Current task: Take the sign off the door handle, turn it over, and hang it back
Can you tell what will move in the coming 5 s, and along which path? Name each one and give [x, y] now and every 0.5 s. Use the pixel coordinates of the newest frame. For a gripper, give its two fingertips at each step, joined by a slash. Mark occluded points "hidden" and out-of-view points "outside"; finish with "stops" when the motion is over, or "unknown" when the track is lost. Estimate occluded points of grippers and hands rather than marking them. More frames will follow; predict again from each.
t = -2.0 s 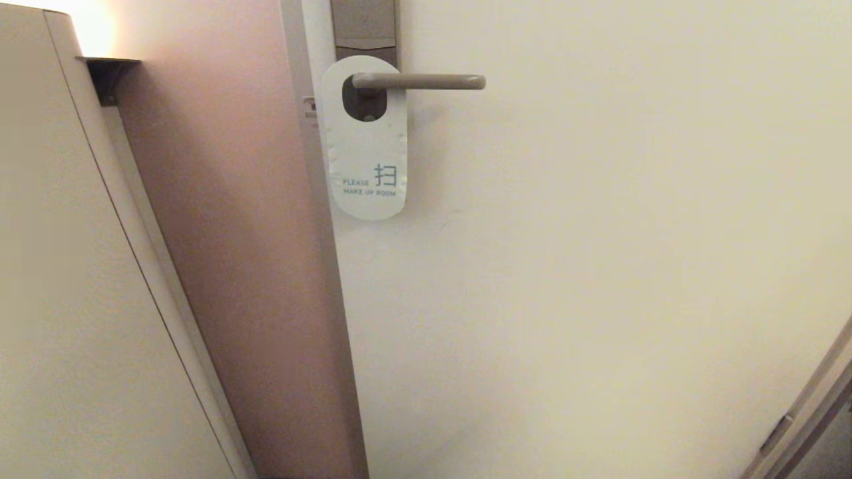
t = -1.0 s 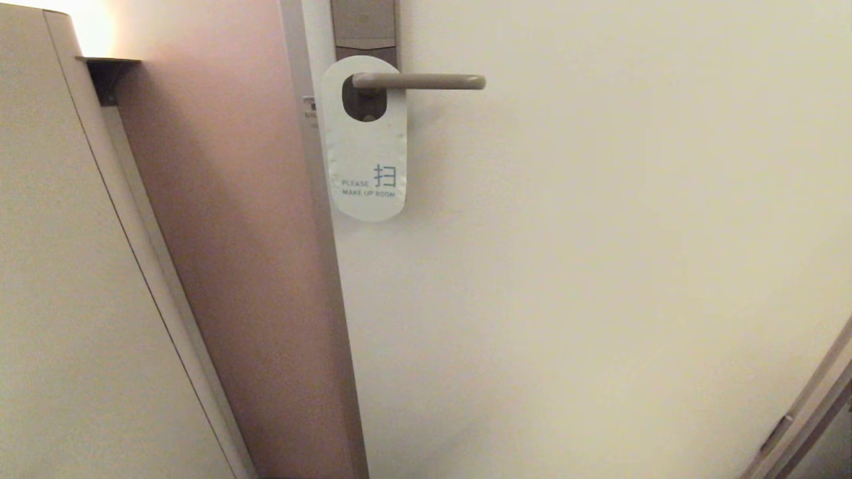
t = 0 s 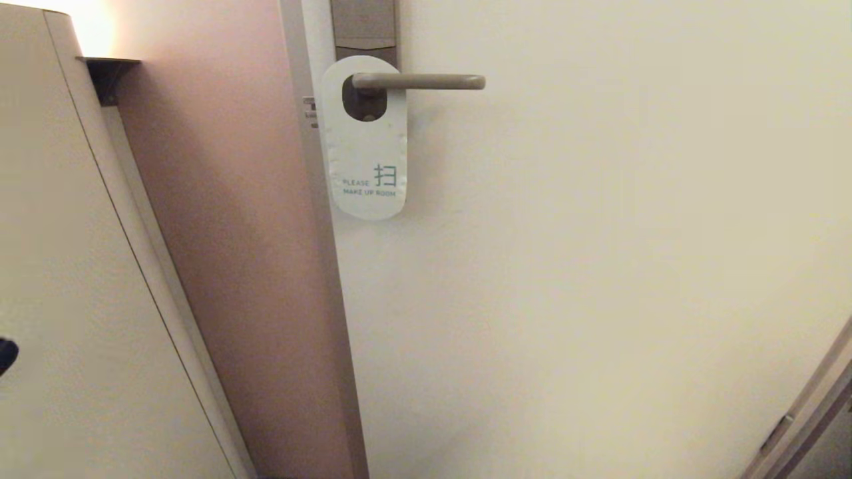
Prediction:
robot's left gripper: [8, 344]/[11, 344] [95, 268]/[97, 269] [118, 241]/[157, 245] [149, 214]/[204, 222] [180, 195]/[234, 204] [209, 179]/[254, 189] [223, 169]/[259, 173] [250, 158]/[271, 162] [274, 159]/[285, 163] [296, 155]/[303, 161] [319, 152]/[320, 154]

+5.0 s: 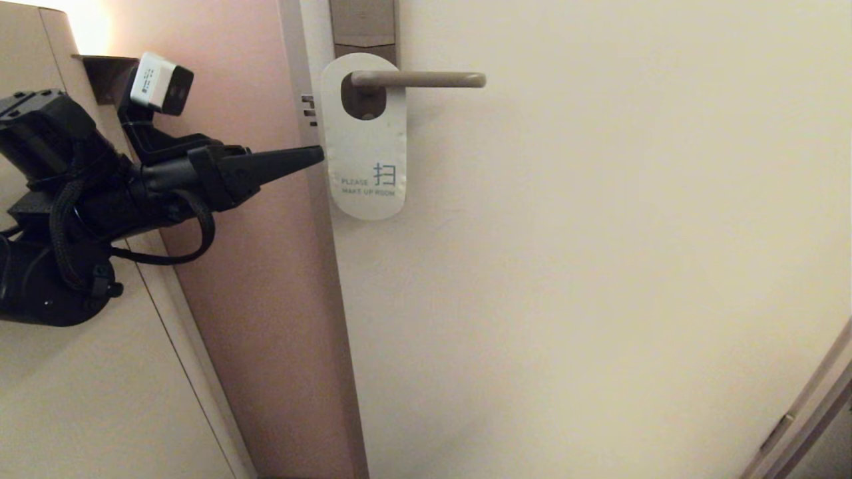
robot's left gripper: [319, 152]/[320, 154] [325, 155]/[324, 156] [321, 150]/[320, 154] [321, 151]/[321, 156] [328, 153]/[328, 158] [335, 155]/[334, 160] [341, 154]/[340, 163] [347, 157]/[346, 167] [357, 152]/[357, 161] [366, 152]/[367, 163] [374, 155]/[375, 166]

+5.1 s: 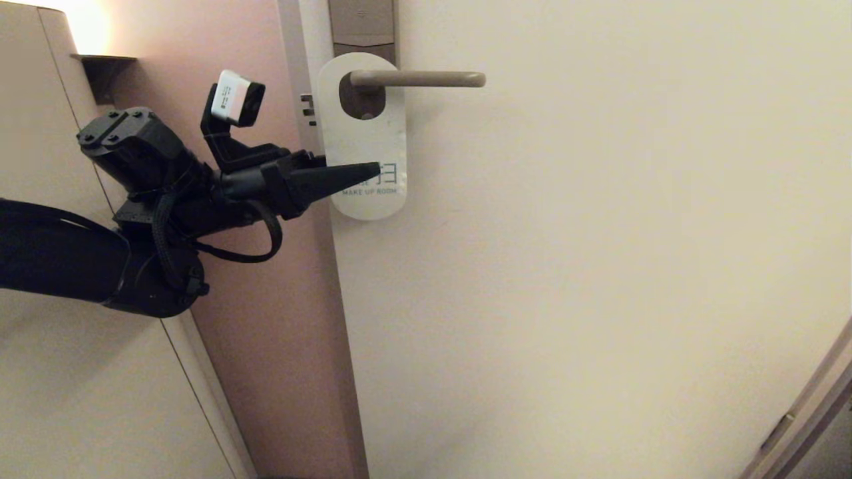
white door hanger sign: [365, 137] [365, 139] [365, 141] [365, 141] [363, 140] [358, 138] [352, 133] [360, 136] [383, 133] [406, 130] [423, 124]
robot's left gripper: [374, 155]/[376, 166] [375, 159]/[376, 165] [376, 163]/[376, 163] [375, 162]/[375, 163] [374, 160]/[374, 160] [371, 161]/[371, 161] [363, 158]/[363, 158] [367, 161]/[368, 162] [392, 158]/[393, 158] [414, 158]/[416, 158] [429, 150]/[431, 150]

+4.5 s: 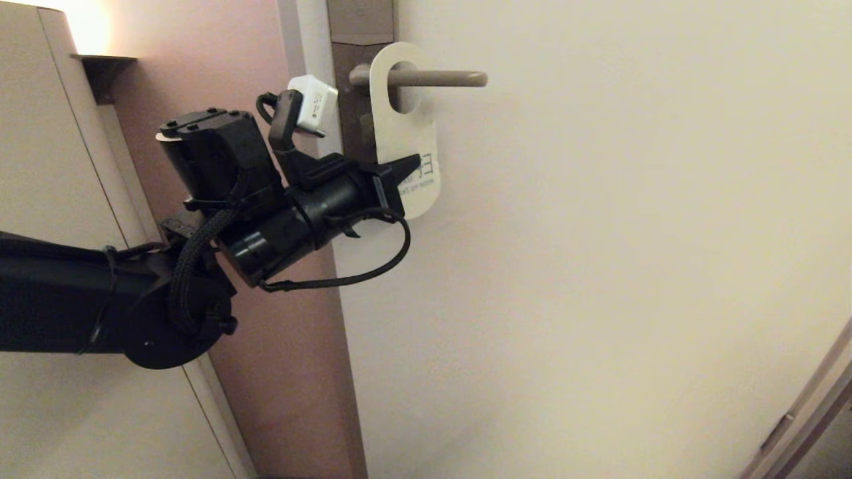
white door hanger sign: [405, 130] [422, 124] [439, 119] [458, 120] [480, 119] [507, 130] [530, 138] [535, 156] [541, 171] [541, 181] [540, 191]
robot's left gripper: [412, 157]/[414, 157] [429, 151]/[431, 151] [444, 148]/[447, 148] [466, 149]/[468, 149] [485, 149]/[487, 149] [510, 162]/[513, 162] [539, 176]/[541, 176] [552, 218]/[554, 219] [549, 206]/[552, 207] [548, 231]/[550, 232] [549, 243]/[551, 244]

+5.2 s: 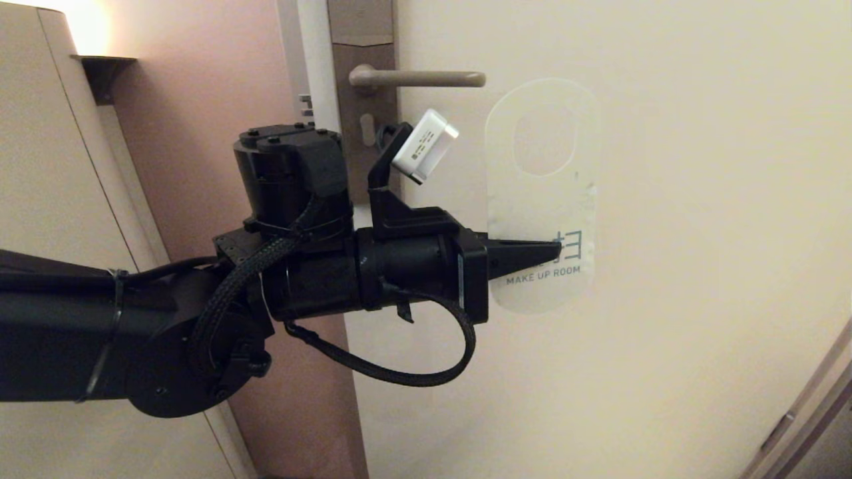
white door hanger sign: [542, 196] [542, 192] [553, 188] [580, 199] [605, 210] [619, 211] [632, 213] [636, 218] [638, 222] [640, 209] [639, 208]
robot's left gripper: [549, 244]/[551, 245] [549, 241]/[551, 243] [553, 235]/[555, 236] [580, 254]/[583, 255] [602, 277]/[605, 279] [611, 291]/[613, 293] [628, 276]/[630, 278] [626, 280]/[629, 282] [626, 282]/[628, 284] [630, 272]/[632, 274] [630, 271]/[632, 273]
robot's right gripper: outside outside outside [798, 335]/[799, 333] [710, 368]/[710, 328] [676, 384]/[677, 307] [633, 396]/[628, 295] [601, 399]/[593, 286] [585, 387]/[580, 275] [568, 366]/[567, 259] [562, 368]/[563, 266]

